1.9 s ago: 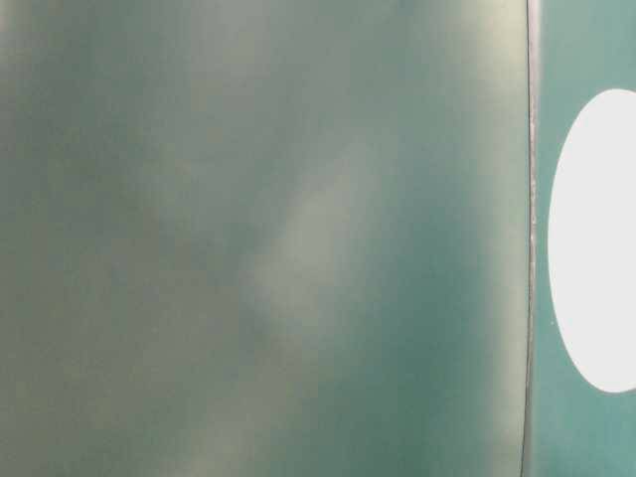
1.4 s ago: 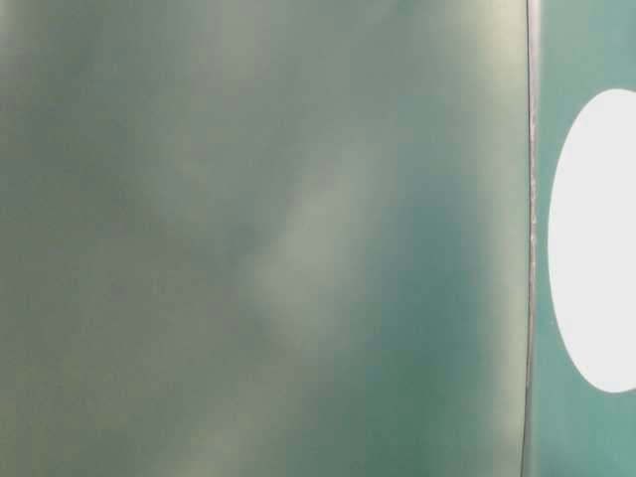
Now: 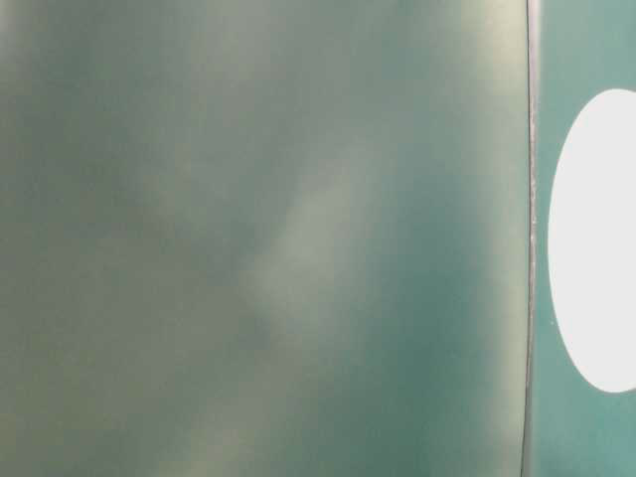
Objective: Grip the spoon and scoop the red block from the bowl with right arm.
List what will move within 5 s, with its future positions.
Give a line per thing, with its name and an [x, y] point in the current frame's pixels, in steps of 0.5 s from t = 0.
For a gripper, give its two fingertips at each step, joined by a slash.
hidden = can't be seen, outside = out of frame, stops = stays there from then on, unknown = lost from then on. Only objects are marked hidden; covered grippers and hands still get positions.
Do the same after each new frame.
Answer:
red plastic spoon: hidden hidden hidden hidden hidden hidden hidden hidden [512, 80] [485, 89] [420, 105]

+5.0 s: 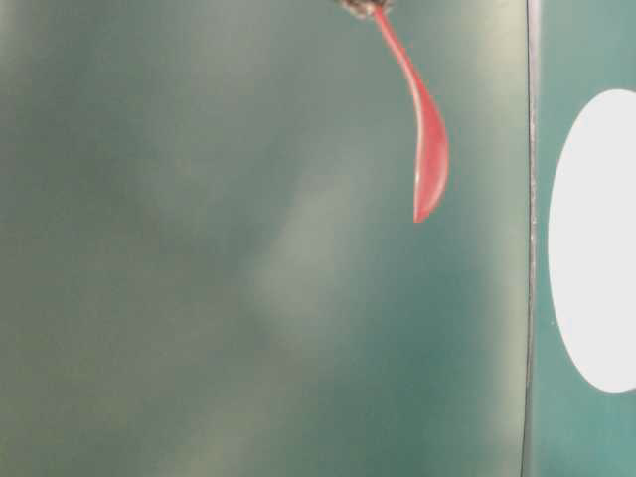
red plastic spoon: [417, 105] [417, 128] [471, 152] [490, 158] [519, 146] [558, 133] [583, 143] [585, 171] [574, 211] [562, 251] [559, 255]
black robot gripper: [384, 6]/[369, 12] [362, 37]/[349, 47] [395, 78]/[386, 92] [408, 104]/[402, 117] [432, 107]/[427, 118] [481, 105]/[477, 113] [514, 118]/[512, 125] [521, 145]/[519, 152] [510, 180]/[508, 187] [499, 215]/[497, 223] [494, 214]/[492, 222]

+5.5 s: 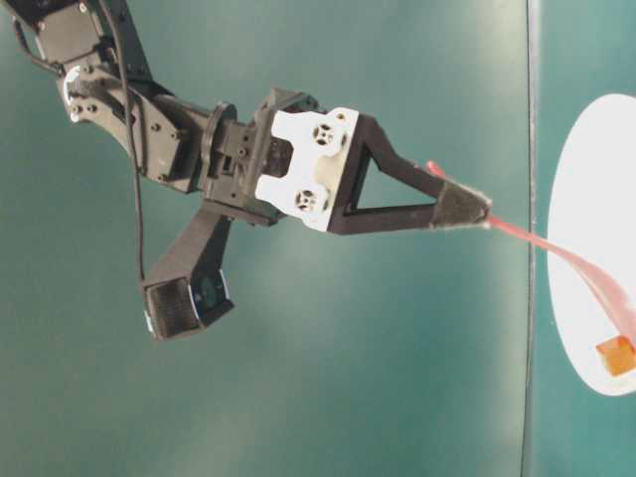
red plastic spoon: [556, 257] [561, 255] [566, 252] [574, 248] [567, 247] [574, 254] [571, 234] [567, 214] [554, 198] [507, 205] [460, 202]
small red-orange block: [618, 356] [619, 353] [619, 350] [619, 346] [600, 349] [604, 334] [595, 313] [586, 292] [568, 275] [521, 285] [473, 281]
black robot gripper: [489, 212]/[487, 220] [496, 208]/[494, 215] [504, 203]/[501, 210] [515, 202]/[512, 208] [505, 189]/[501, 196] [515, 193]/[511, 201] [513, 167]/[507, 176] [510, 140]/[503, 150] [499, 114]/[491, 125] [460, 121]/[451, 131] [415, 118]/[406, 128]

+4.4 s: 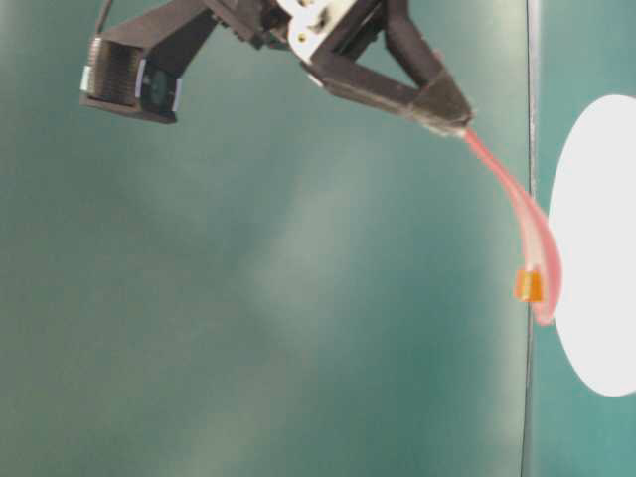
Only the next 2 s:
red plastic spoon: [516, 206] [468, 203] [421, 200] [374, 197] [361, 188]
small red-orange block: [530, 285] [482, 282] [434, 279] [387, 275] [373, 267]
black robot gripper: [469, 121]/[460, 132] [423, 118]/[414, 129] [378, 115]/[368, 125] [333, 112]/[323, 121] [320, 104]/[310, 113]

